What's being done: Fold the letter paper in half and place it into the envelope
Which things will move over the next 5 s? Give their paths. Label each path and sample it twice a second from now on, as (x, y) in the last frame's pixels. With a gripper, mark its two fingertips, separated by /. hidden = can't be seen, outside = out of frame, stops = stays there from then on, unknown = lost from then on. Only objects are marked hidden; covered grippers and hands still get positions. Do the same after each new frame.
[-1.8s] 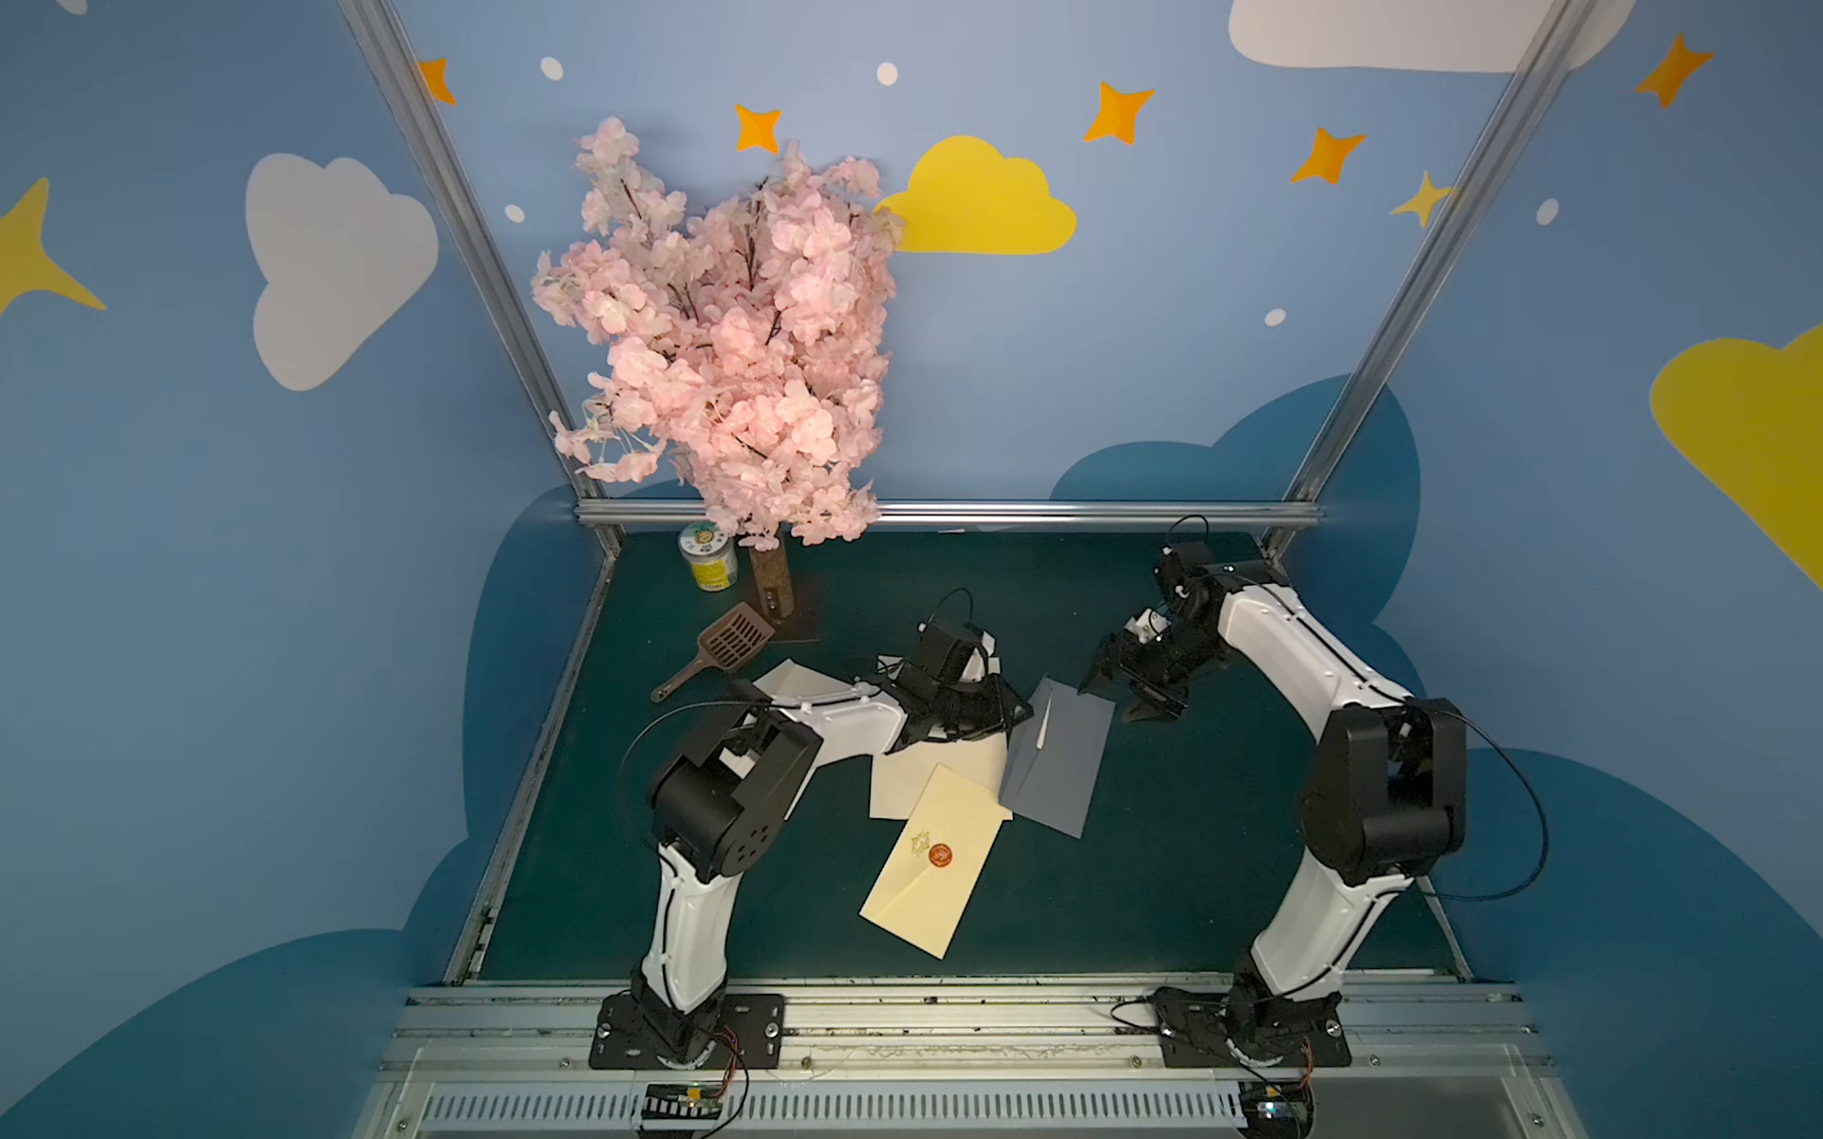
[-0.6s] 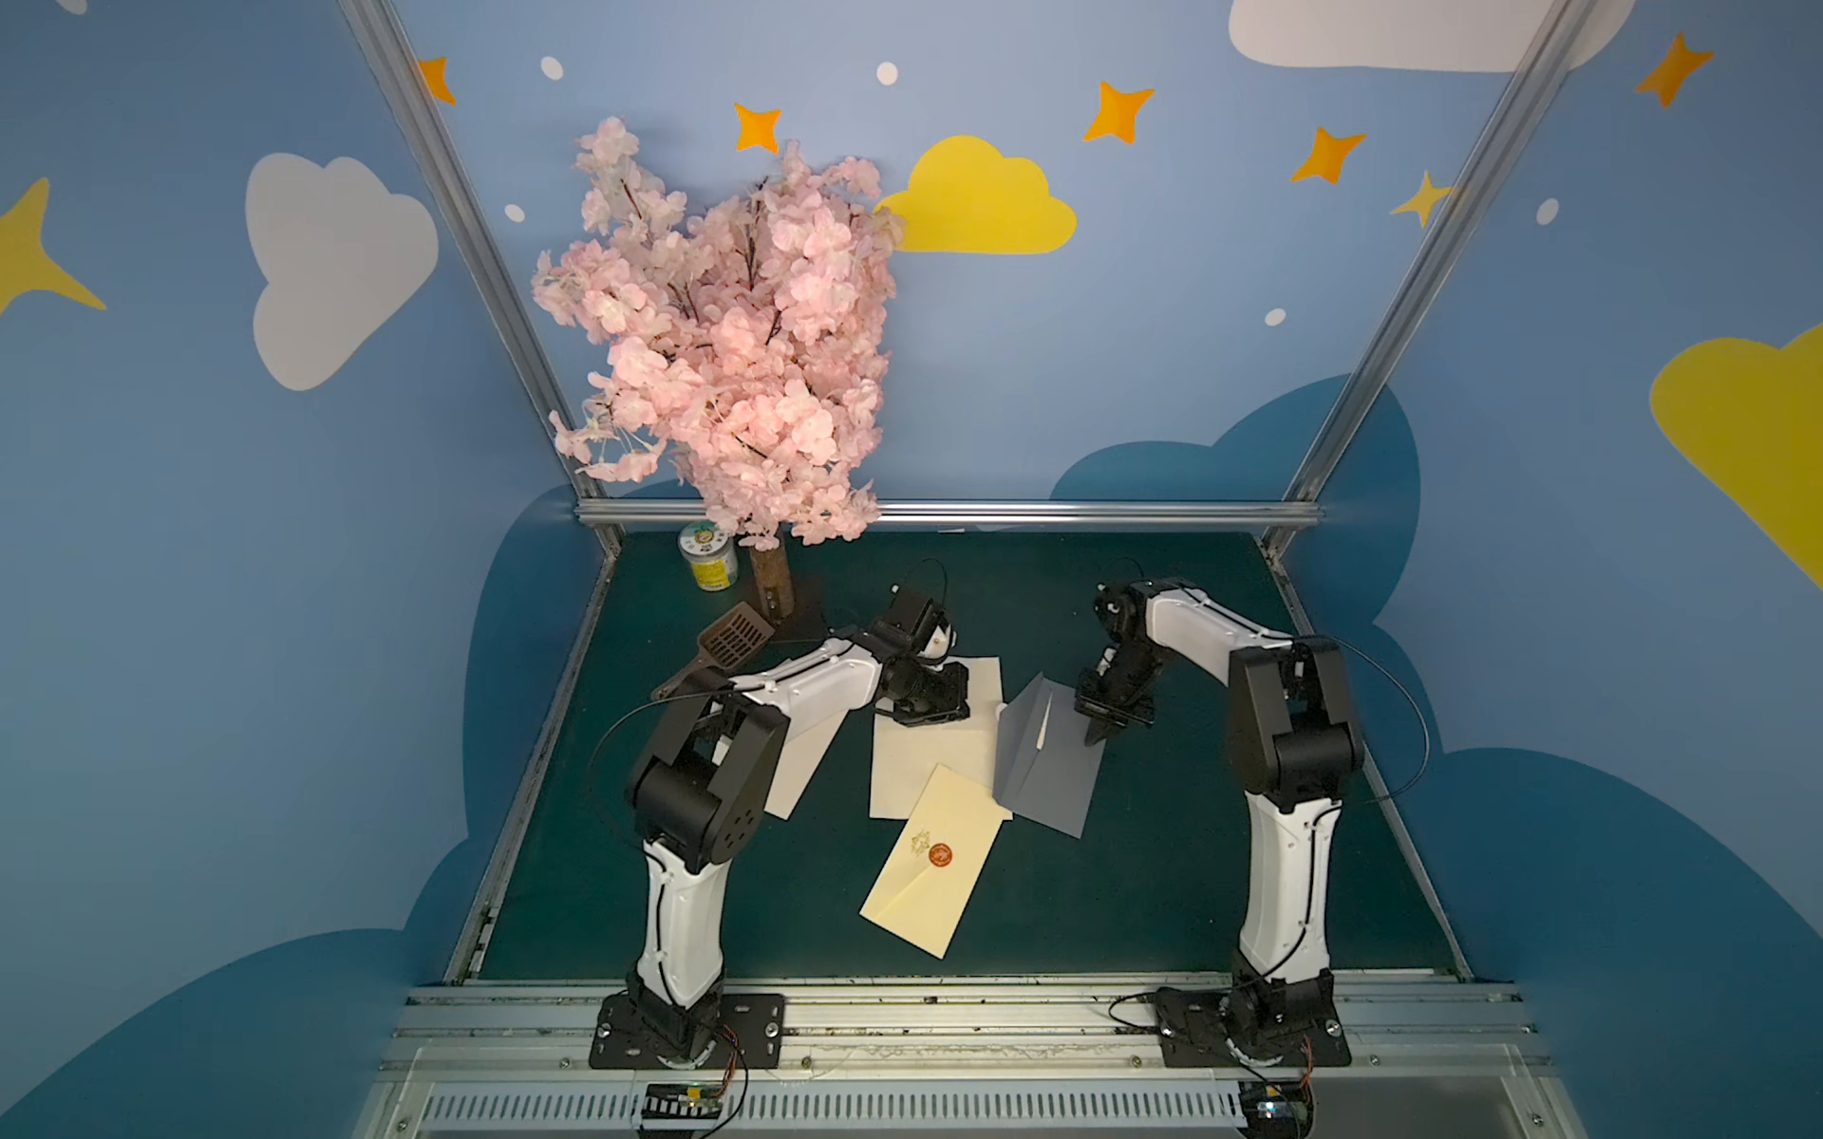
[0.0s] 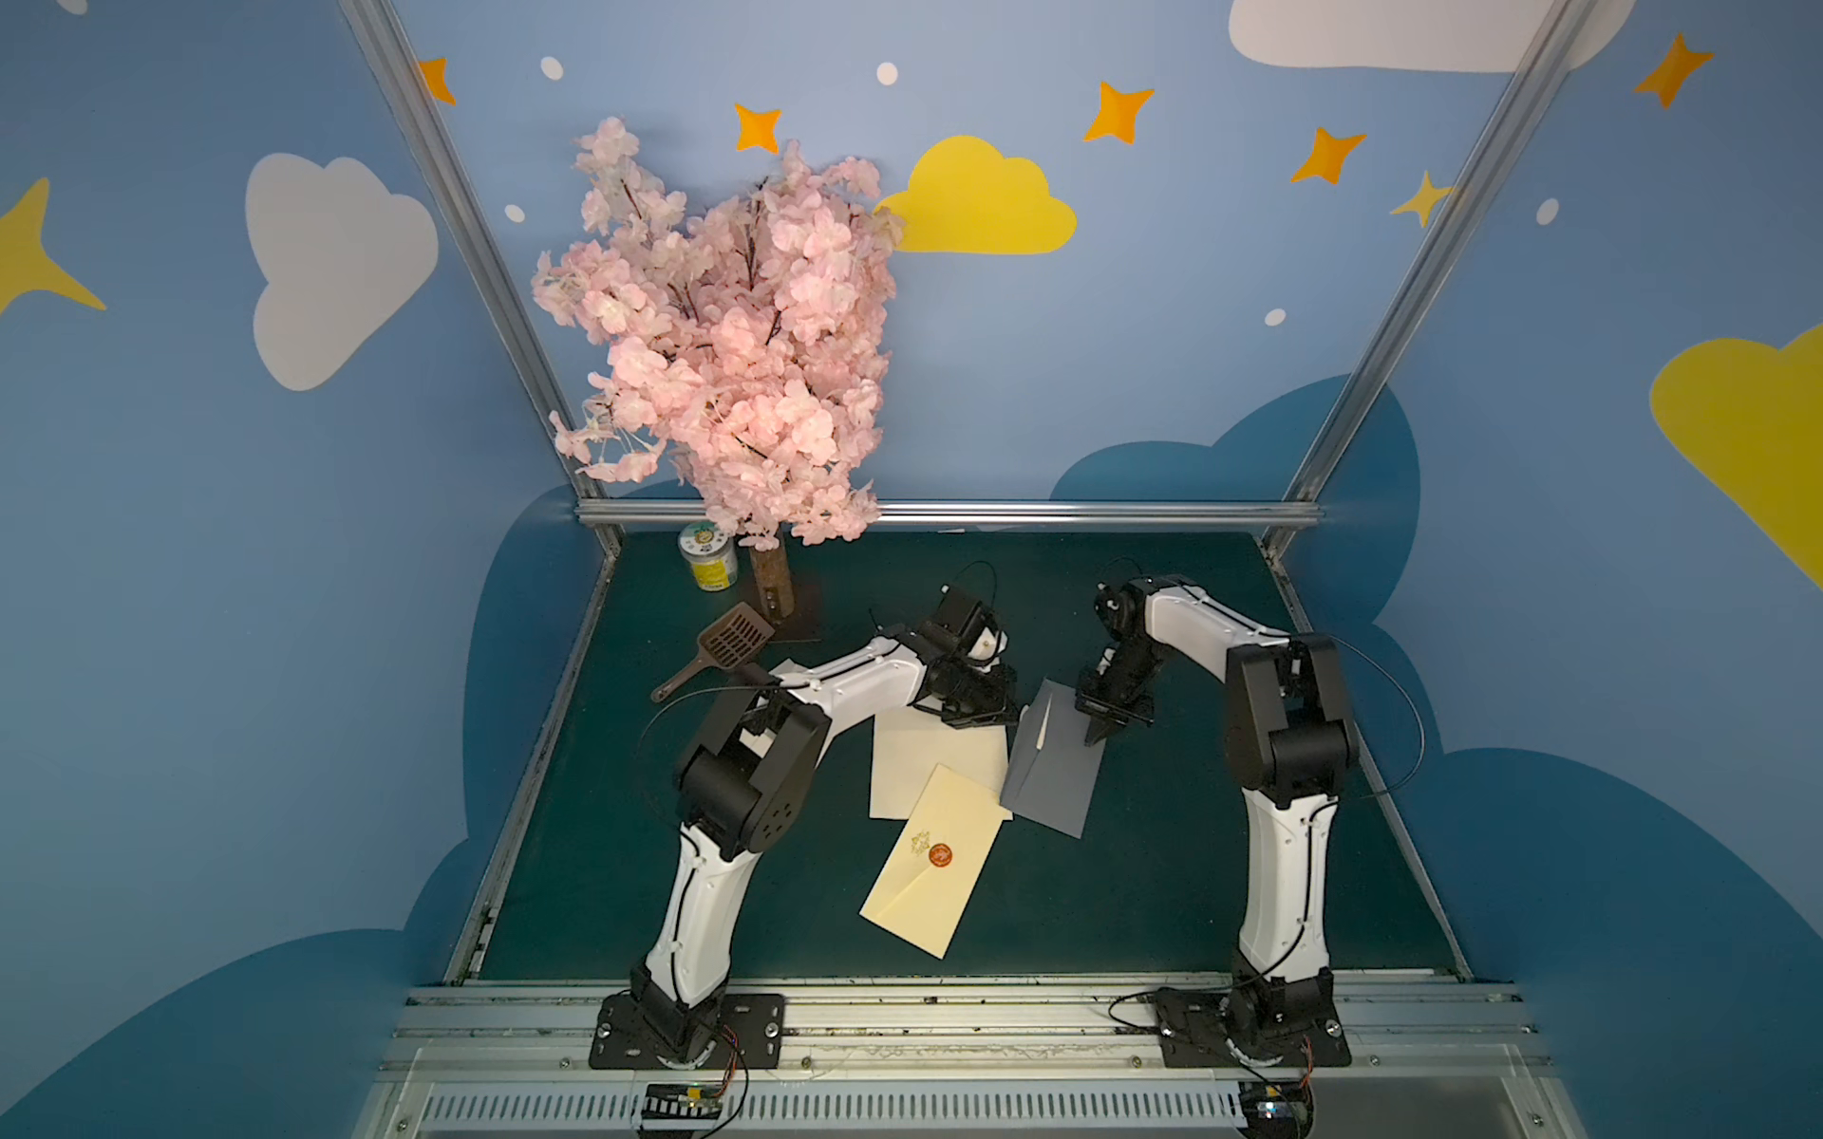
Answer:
robot's left gripper: (1020, 717)/(1020, 717) (1055, 759)/(1055, 759) (1054, 763)/(1054, 763) (1053, 765)/(1053, 765) (1060, 748)/(1060, 748) (1029, 765)/(1029, 765) (988, 840)/(988, 840) (968, 838)/(968, 838) (952, 798)/(952, 798) (1025, 762)/(1025, 762) (1027, 778)/(1028, 778)

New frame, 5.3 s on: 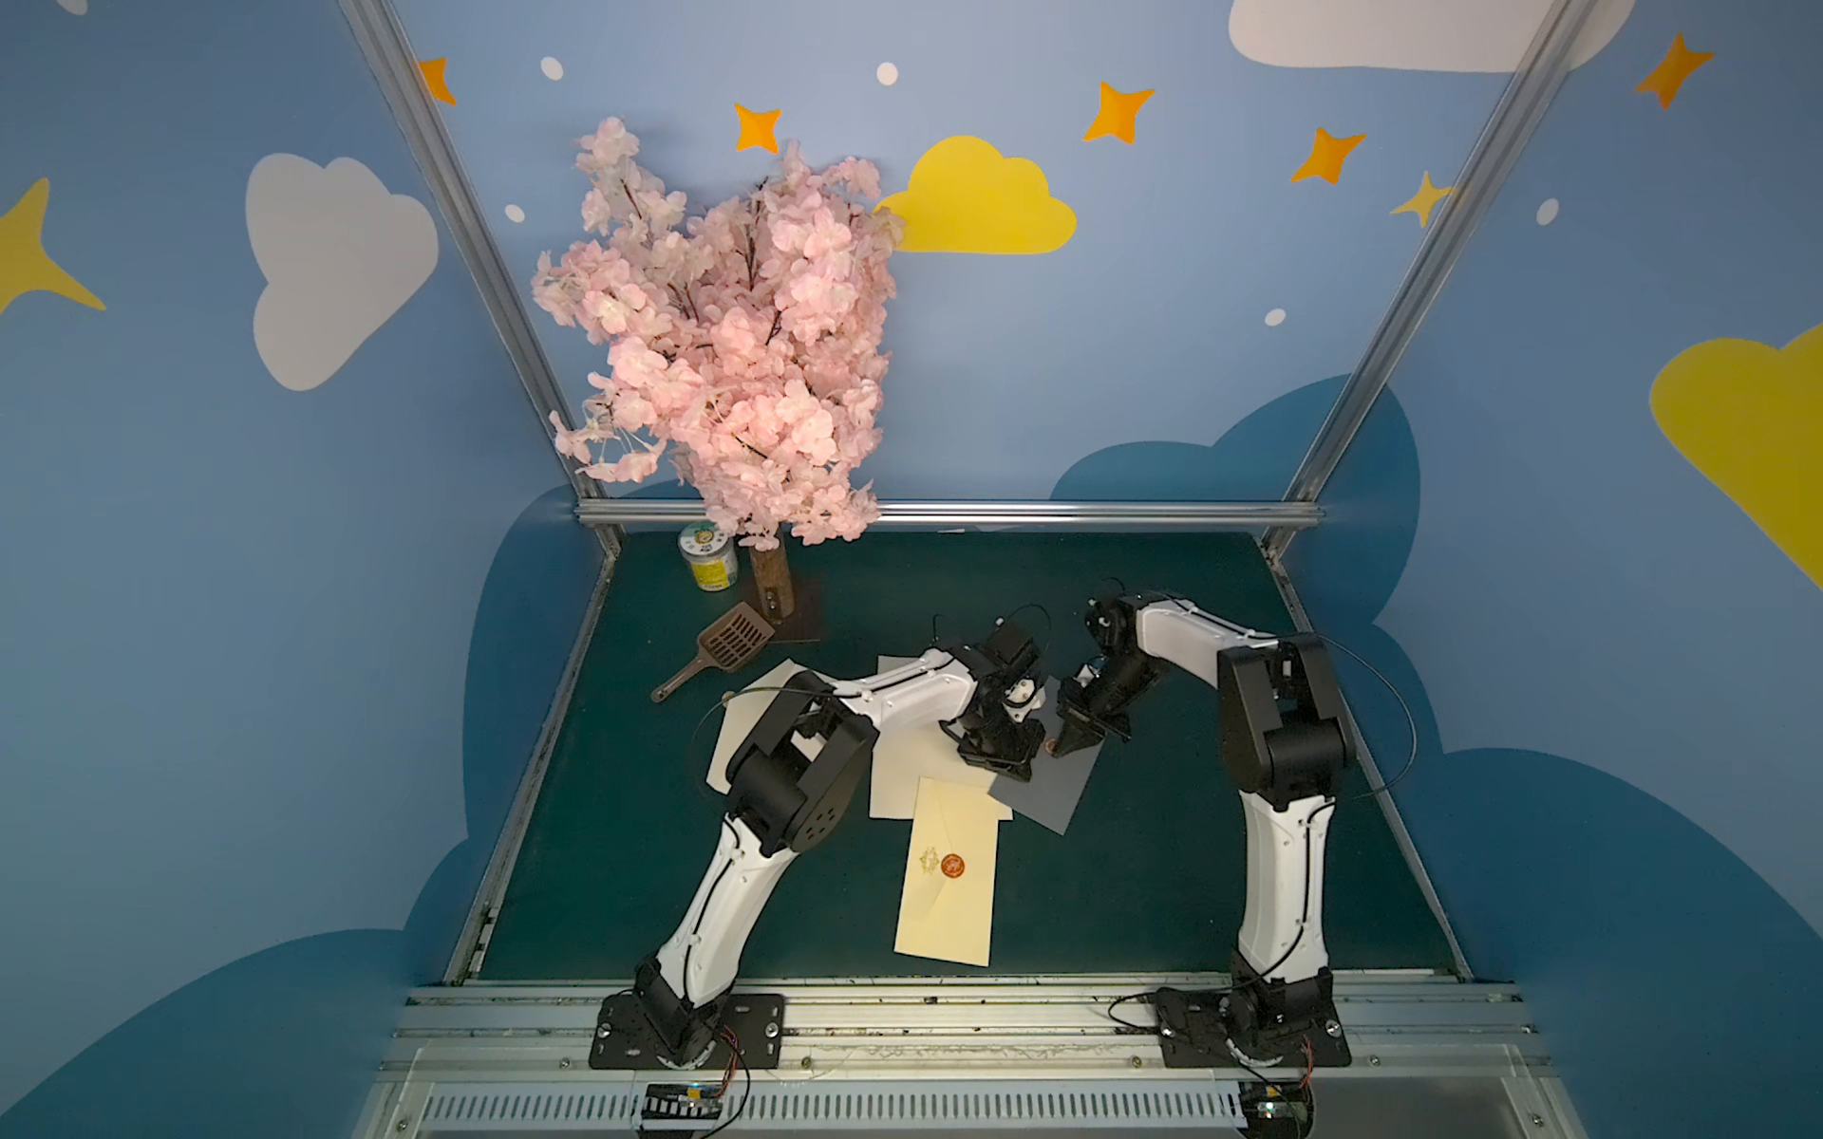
gray envelope: (1051, 755) (1065, 755) (1103, 737) (1157, 695) stops
yellow envelope with red seal: (949, 871) (949, 871) (949, 871) (949, 871) (949, 871) (958, 870) (974, 869) (1050, 846) (1123, 808) (1136, 800) (1136, 800)
cream letter paper: (940, 738) (940, 738) (940, 738) (940, 738) (940, 738) (940, 738) (940, 738) (965, 735) (981, 732) stops
robot's left gripper: (1027, 775)/(1027, 775) (1024, 771)/(1024, 771) (1005, 714)/(1013, 715) (958, 762)/(980, 764) (916, 823)/(941, 824) (903, 865)/(927, 867) (928, 867)/(949, 868) (1007, 852)/(1018, 851) (1088, 796)/(1098, 795) (1041, 783)/(1054, 782) (937, 718)/(995, 708)
robot's right gripper: (1056, 755)/(1056, 755) (1074, 759)/(1074, 759) (1116, 739)/(1116, 739) (1162, 693)/(1162, 693) (1099, 710)/(1158, 729) (1082, 743)/(1141, 764) (1088, 751)/(1149, 772) (1096, 760)/(1157, 782) (1113, 772)/(1176, 798) (1117, 775)/(1178, 805) (1067, 760)/(1110, 786)

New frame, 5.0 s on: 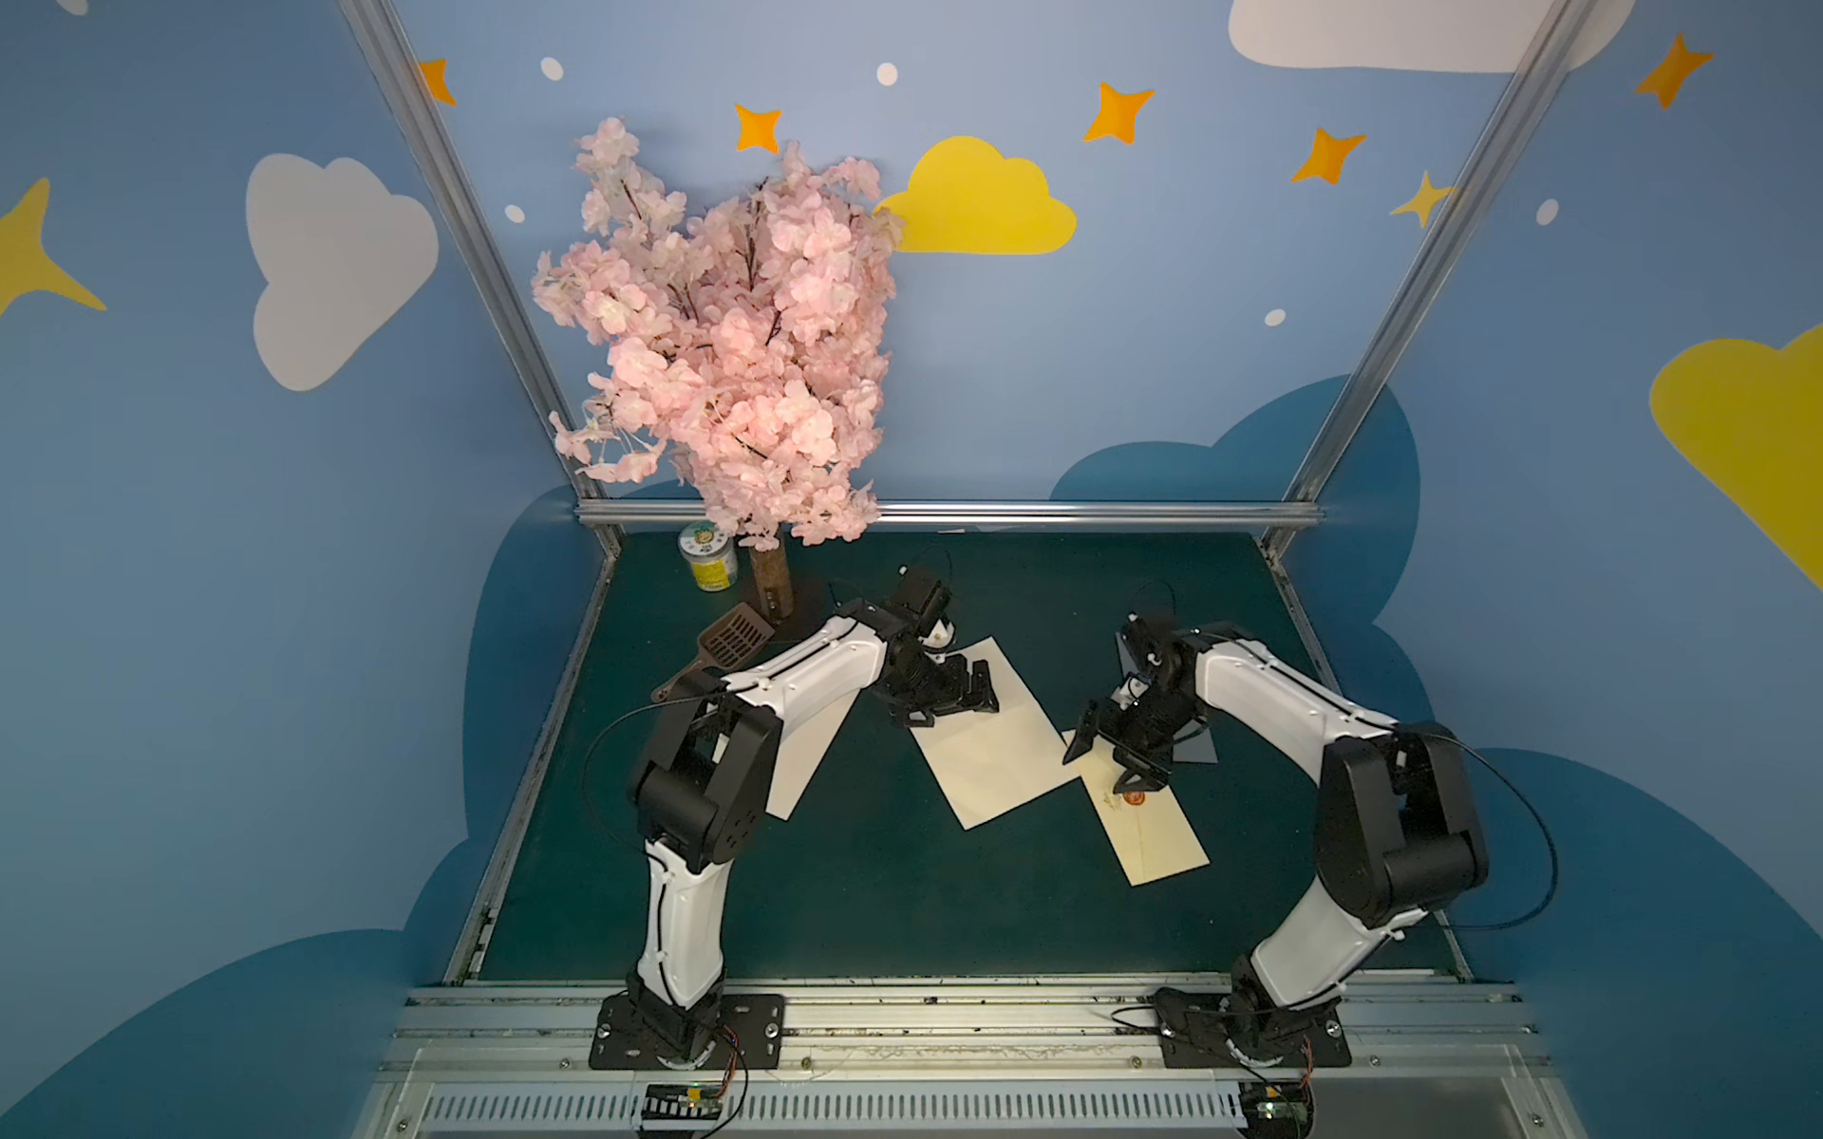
yellow envelope with red seal: (1136, 800) (1136, 800) (1136, 800) (1136, 800) (1136, 800) (1136, 800) (1133, 798) (1117, 788) (1089, 767) stops
robot's left gripper: (937, 718)/(996, 708) (921, 707)/(980, 696) (904, 708)/(965, 696) (904, 706)/(965, 694) (923, 697)/(980, 685) (951, 665)/(971, 660) (944, 671)/(952, 669) (947, 687)/(951, 686) (949, 711)/(951, 710) (986, 729)/(986, 729) (993, 761)/(993, 761)
robot's right gripper: (1067, 760)/(1110, 786) (1030, 726)/(1030, 726) (982, 738)/(982, 738) (981, 769)/(981, 769) (1011, 826)/(1038, 832) (1035, 793)/(1086, 831) (1028, 777)/(1070, 824) (1012, 743)/(1048, 791) (998, 708)/(1028, 757) stops

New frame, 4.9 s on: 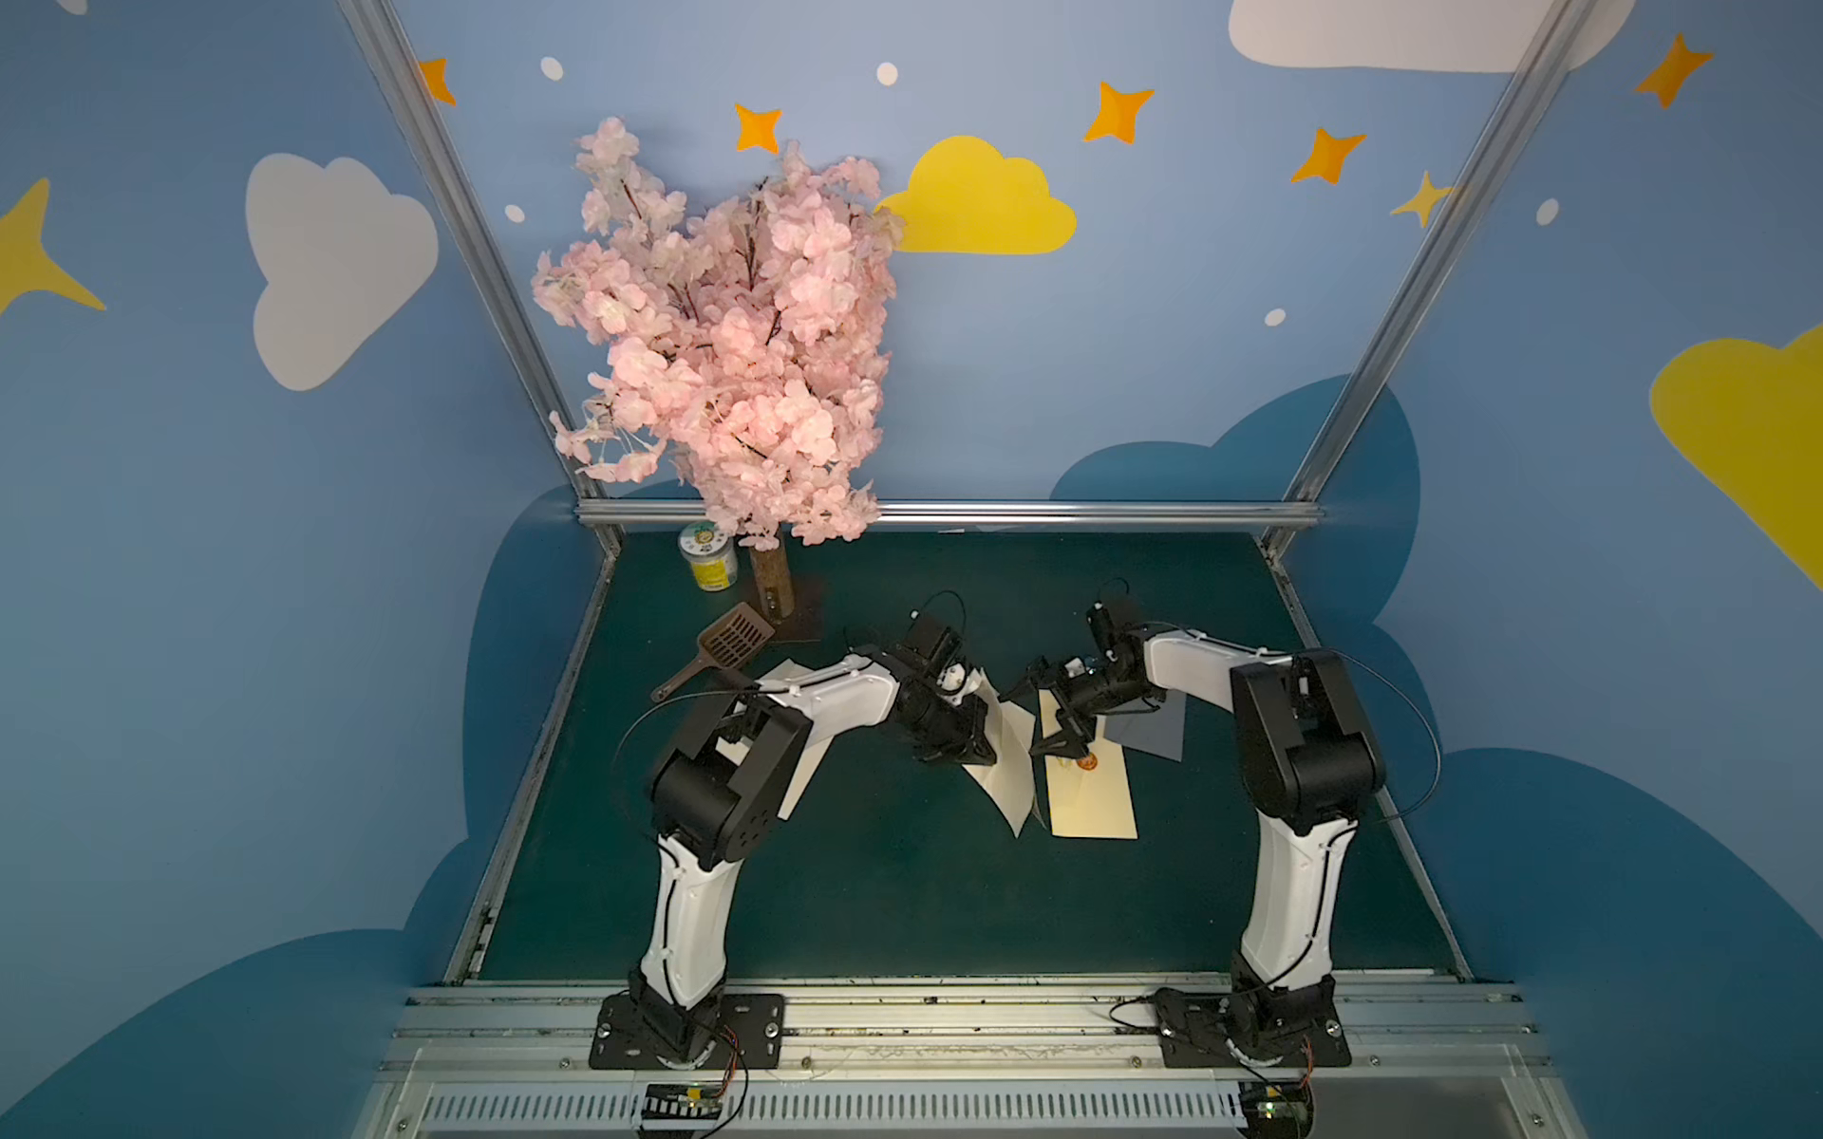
cream letter paper: (994, 749) (999, 751) (1000, 752) (1000, 752) (1013, 746) (1011, 738) (1011, 727) (1008, 737) (1008, 764) (1000, 774) (976, 796)
robot's left gripper: (993, 759)/(994, 758) (996, 753)/(997, 753) (988, 771)/(988, 771) (987, 774)/(987, 773) (980, 773)/(981, 773) (971, 763)/(973, 762) (946, 707)/(989, 696) (952, 705)/(994, 691) (952, 708)/(994, 693) (945, 730)/(987, 714) (955, 742)/(995, 726)
robot's right gripper: (1000, 702)/(1031, 749) (1006, 699)/(1041, 743) (1018, 692)/(1060, 728) (1010, 716)/(1056, 729) (1016, 768)/(1044, 771) (1025, 774)/(1025, 774) (1016, 761)/(1016, 761) (1005, 764)/(1013, 766) (1018, 767)/(1029, 769) (1026, 773)/(1063, 777) (1023, 765)/(1078, 765)

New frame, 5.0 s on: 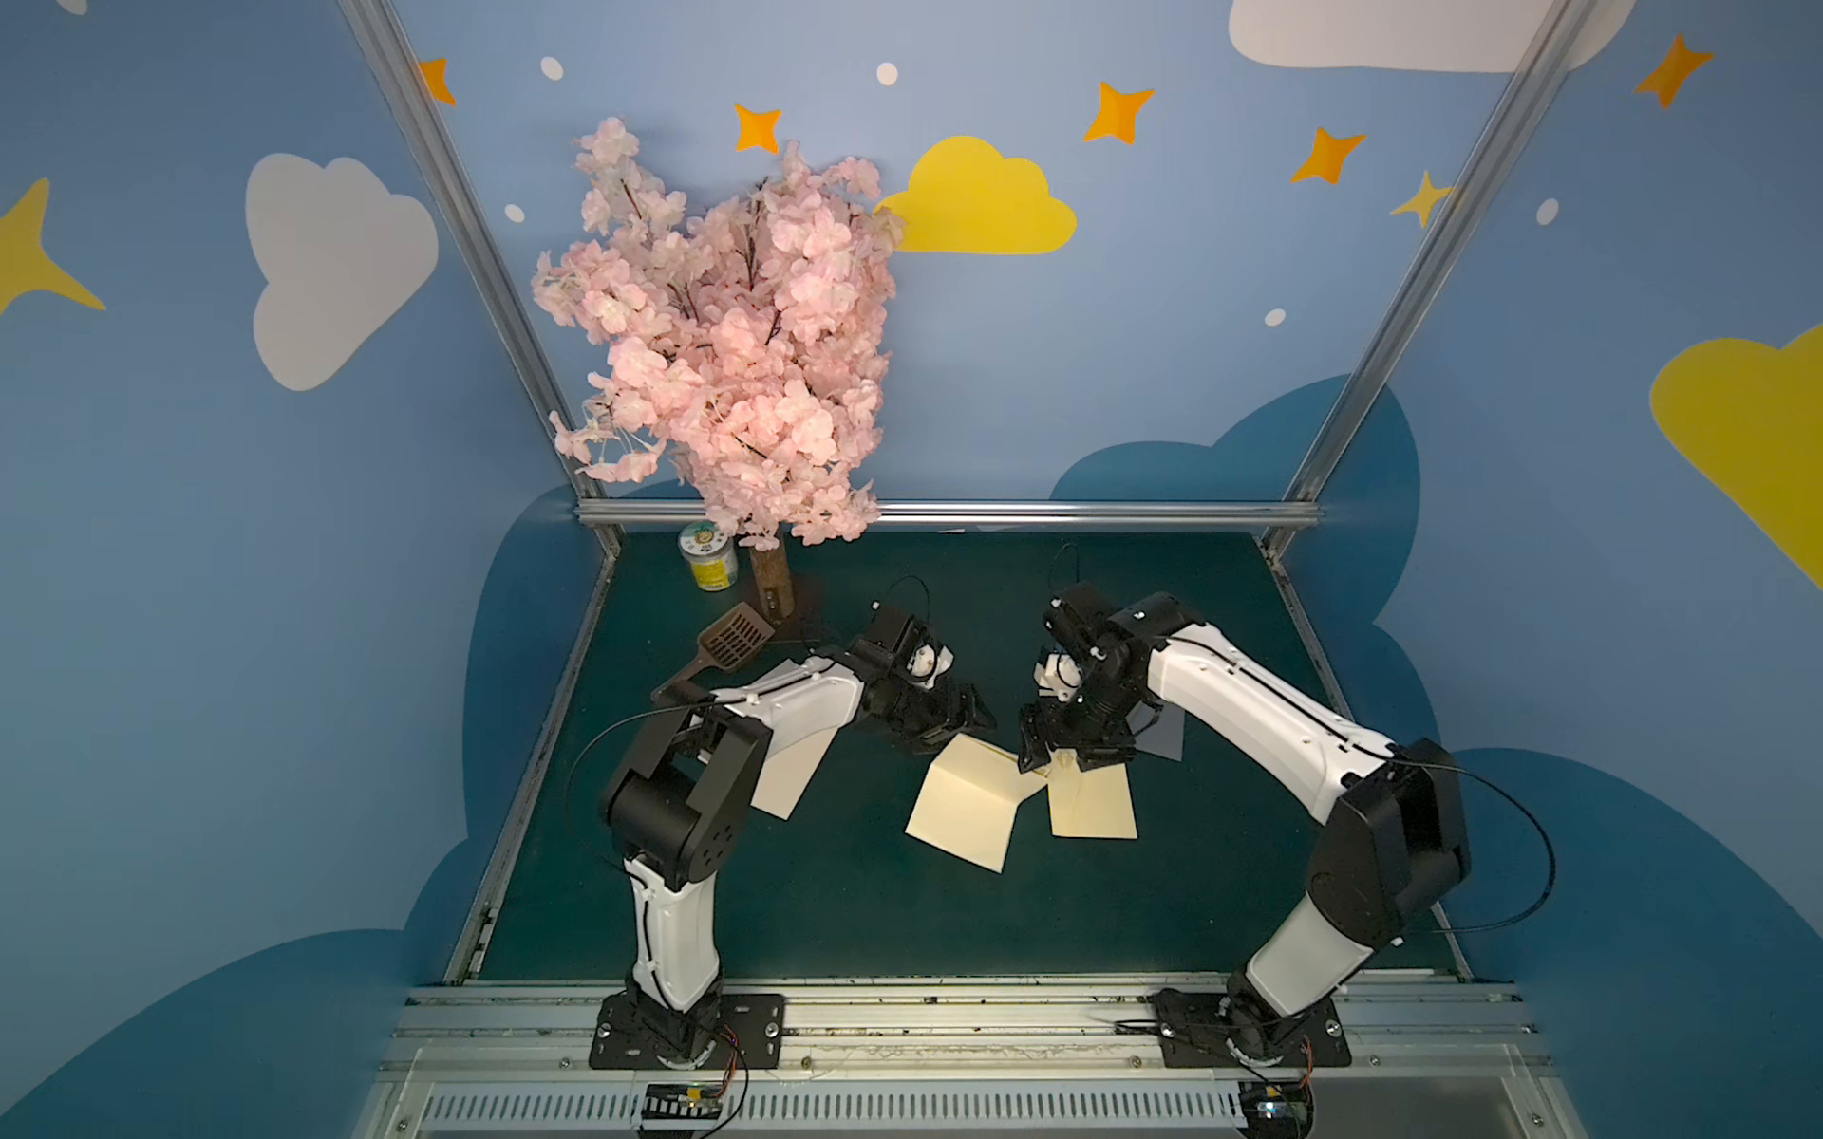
cream letter paper: (974, 797) (988, 826) (1000, 837) (1001, 838) (1002, 840) (991, 813) (975, 793) (974, 784) (979, 779) (972, 783) (960, 792)
robot's left gripper: (956, 745)/(996, 728) (964, 757)/(987, 746) (976, 759)/(983, 756) (982, 761)/(986, 758) (984, 759)/(988, 757) (926, 721)/(966, 706) (919, 753)/(941, 744) (938, 767)/(939, 767) stops
robot's right gripper: (1023, 766)/(1079, 766) (1018, 772)/(1073, 773) (1021, 773)/(1073, 784) (1016, 770)/(1063, 785) (1002, 789)/(1042, 790) (1024, 780)/(1024, 780) (1014, 744)/(1014, 744) (1024, 745)/(1024, 745) (1026, 744)/(1026, 744) (968, 749)/(1005, 763) (943, 748)/(963, 763)

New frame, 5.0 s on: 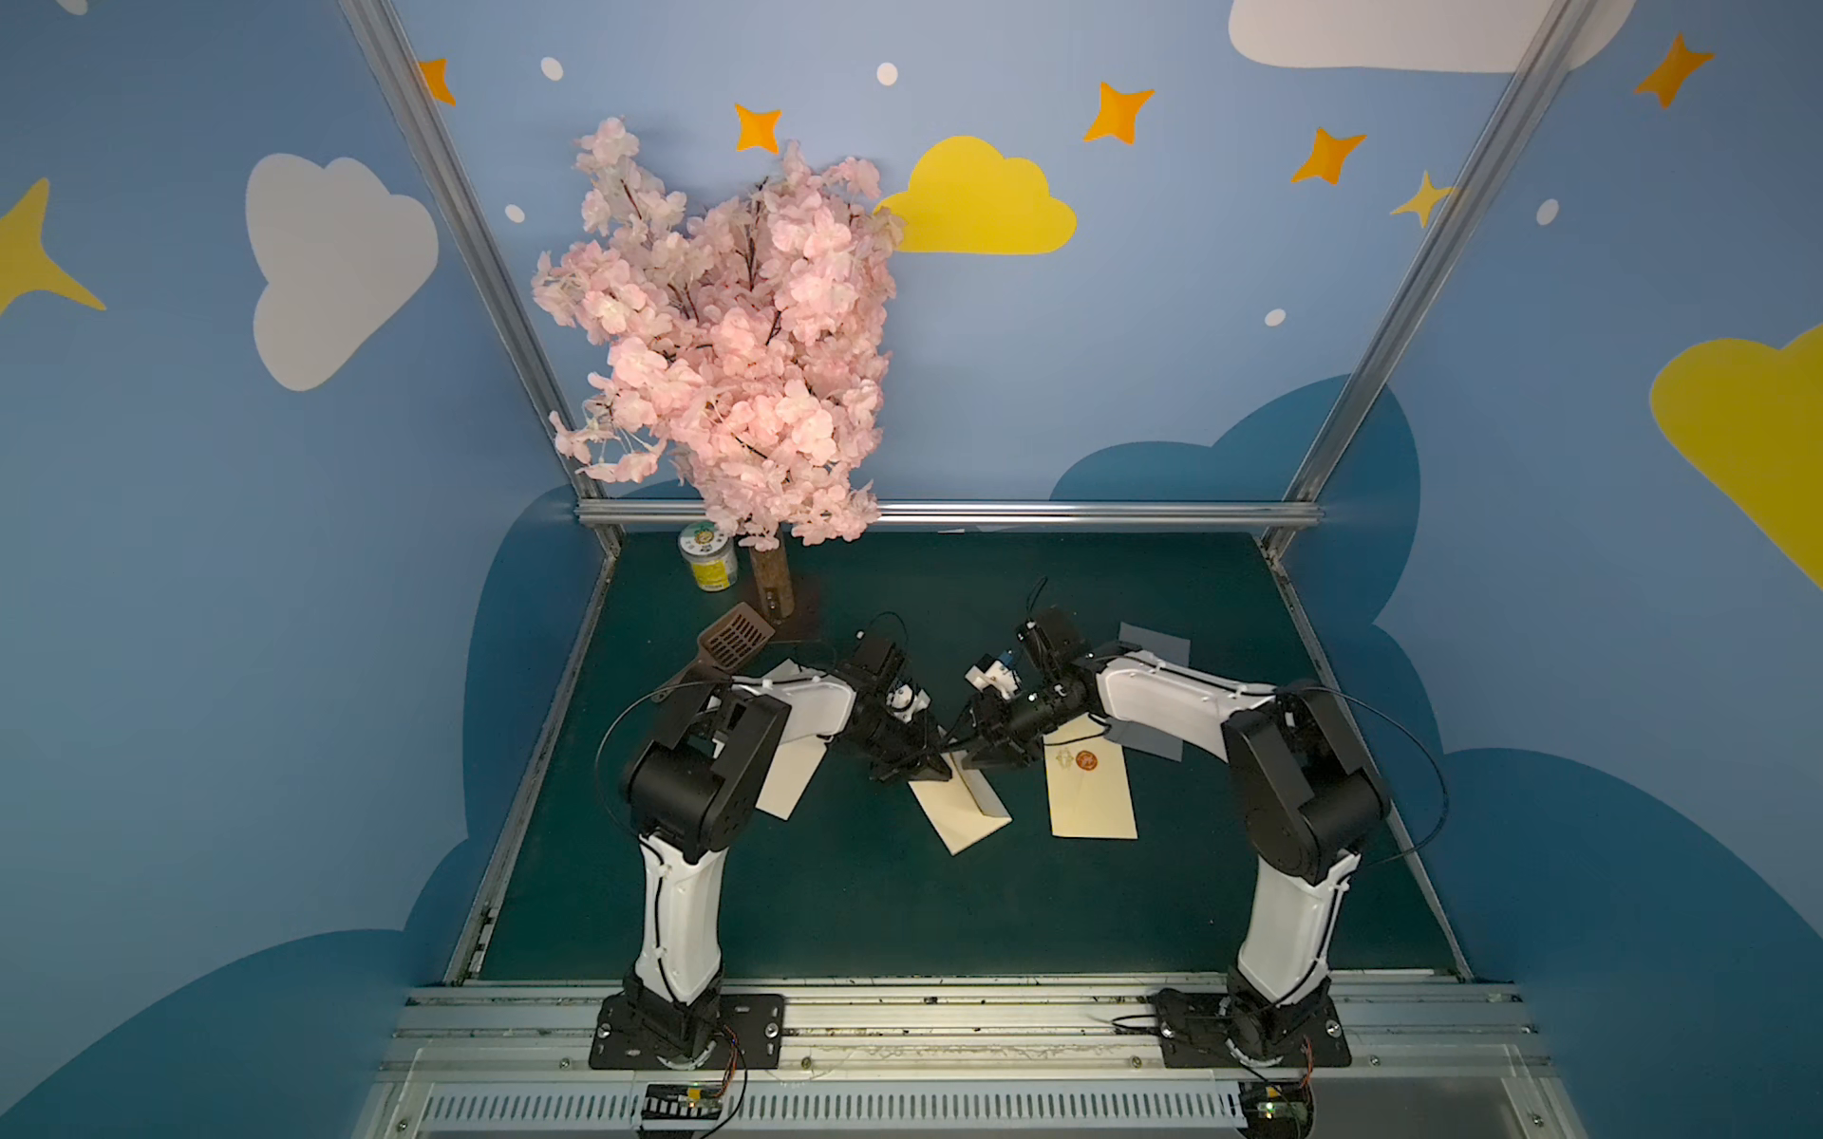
robot's left gripper: (949, 776)/(949, 776) (939, 777)/(939, 777) (915, 774)/(915, 773) (927, 775)/(928, 775) (937, 775)/(937, 775) (937, 776)/(937, 776) (938, 776)/(938, 776) (922, 794)/(922, 794) stops
robot's right gripper: (943, 748)/(963, 763) (964, 777)/(964, 777) (976, 785)/(976, 785) (987, 786)/(987, 786) (972, 777)/(1018, 787) (964, 784)/(1005, 799) (949, 808)/(980, 824) (950, 816)/(981, 828) (945, 808)/(988, 824) (936, 802)/(979, 825) (922, 802)/(960, 821)

